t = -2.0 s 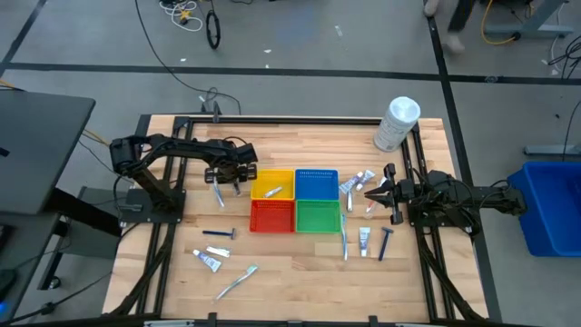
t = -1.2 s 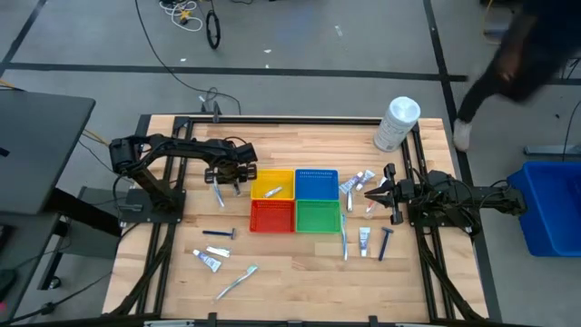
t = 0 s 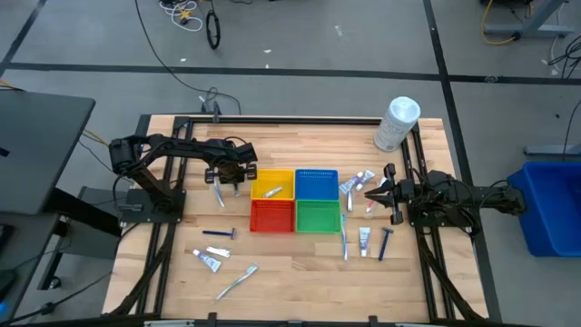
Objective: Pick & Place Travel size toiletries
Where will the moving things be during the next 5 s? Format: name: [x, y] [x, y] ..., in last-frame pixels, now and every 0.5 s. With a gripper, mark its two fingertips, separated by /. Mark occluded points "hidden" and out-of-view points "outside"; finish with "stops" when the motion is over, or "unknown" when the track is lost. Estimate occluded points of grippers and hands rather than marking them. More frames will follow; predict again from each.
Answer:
small wrapped tube: [235, 185] [235, 184] [235, 182] [235, 181] [246, 178] hidden hidden [272, 183] stops
robot's left gripper: [235, 182]/[239, 182] [235, 183]/[239, 182] [236, 179]/[239, 179] [237, 174]/[241, 174] [248, 172]/[251, 173] [264, 169]/[266, 171] [271, 173]/[273, 176] [273, 180]/[274, 183] [273, 181]/[275, 184] stops

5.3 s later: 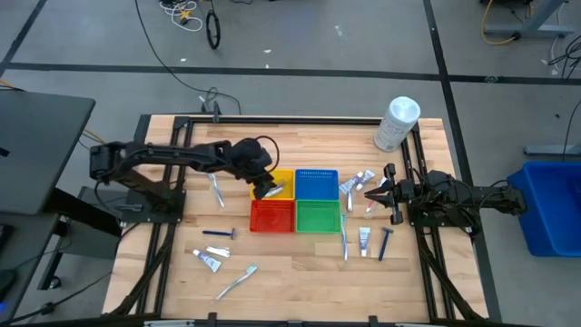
robot's left gripper: [274, 180]/[277, 186] [265, 173]/[266, 177] [243, 172]/[243, 173] [228, 172]/[231, 172] [206, 179]/[212, 178] [208, 171]/[219, 168] [206, 174]/[216, 171] [208, 177]/[218, 174] stops

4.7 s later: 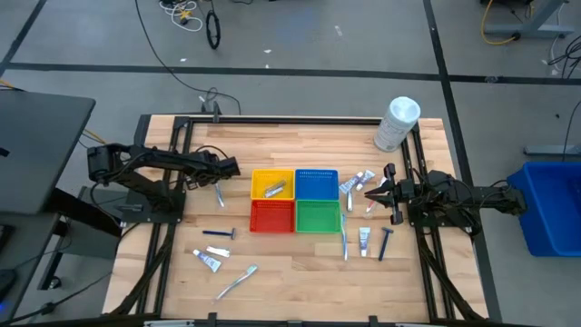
wrapped blue toothbrush: [217, 187] [218, 187] [217, 187] [215, 187] [220, 185] [229, 183] [244, 183] [260, 183] [271, 180] [281, 176] [290, 173]
robot's left gripper: [212, 177]/[222, 173] [213, 177]/[220, 174] [214, 176]/[219, 175] [214, 176]/[220, 175] [221, 173]/[226, 173] [227, 167]/[232, 167] [253, 165]/[257, 167] [274, 170]/[276, 174] [279, 170]/[281, 174] [295, 159]/[297, 163] [305, 159]/[307, 164]

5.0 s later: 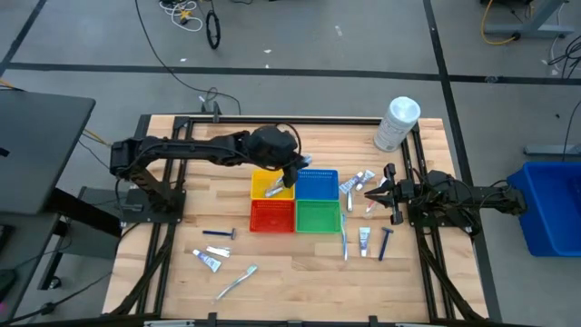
wrapped blue toothbrush: [290, 173] [301, 166] [312, 159] [318, 165] [321, 172] [321, 175] [320, 177] stops
robot's left gripper: [305, 159]/[307, 164] [312, 149]/[314, 154] [322, 144]/[324, 149] [332, 148]/[334, 153] [334, 159]/[336, 163] [333, 162]/[336, 166] [332, 164]/[335, 168] [331, 162]/[335, 168] [329, 162]/[334, 169] [329, 163]/[332, 167] [325, 161]/[325, 162]

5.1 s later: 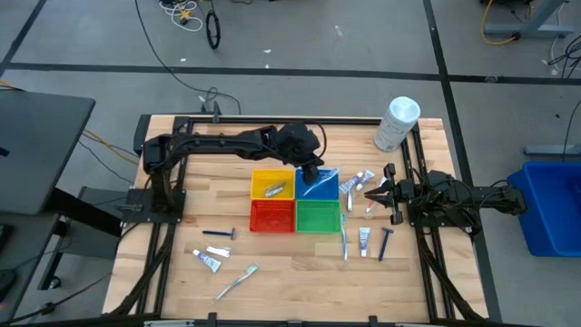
robot's left gripper: [323, 162]/[323, 163] [307, 176]/[307, 176] [281, 182]/[281, 182] [261, 187]/[262, 188] [244, 206]/[244, 207] [232, 213]/[232, 214] [227, 223]/[226, 226] [225, 228]/[224, 231] [225, 229]/[222, 239] [223, 229]/[221, 240] [227, 231]/[225, 242]

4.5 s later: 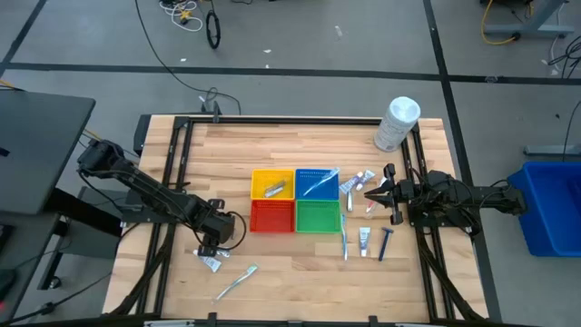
dark blue razor: [220, 233] hidden hidden hidden hidden hidden hidden hidden hidden [231, 225] [245, 217]
robot's left gripper: [223, 229]/[221, 240] [227, 231]/[225, 242] [228, 231]/[226, 242] [226, 232]/[224, 242] [226, 234]/[225, 239] [225, 235]/[225, 239] [225, 236]/[225, 239] [220, 237]/[219, 240] [221, 237]/[221, 240] [235, 230]/[235, 233] [249, 219]/[249, 222]

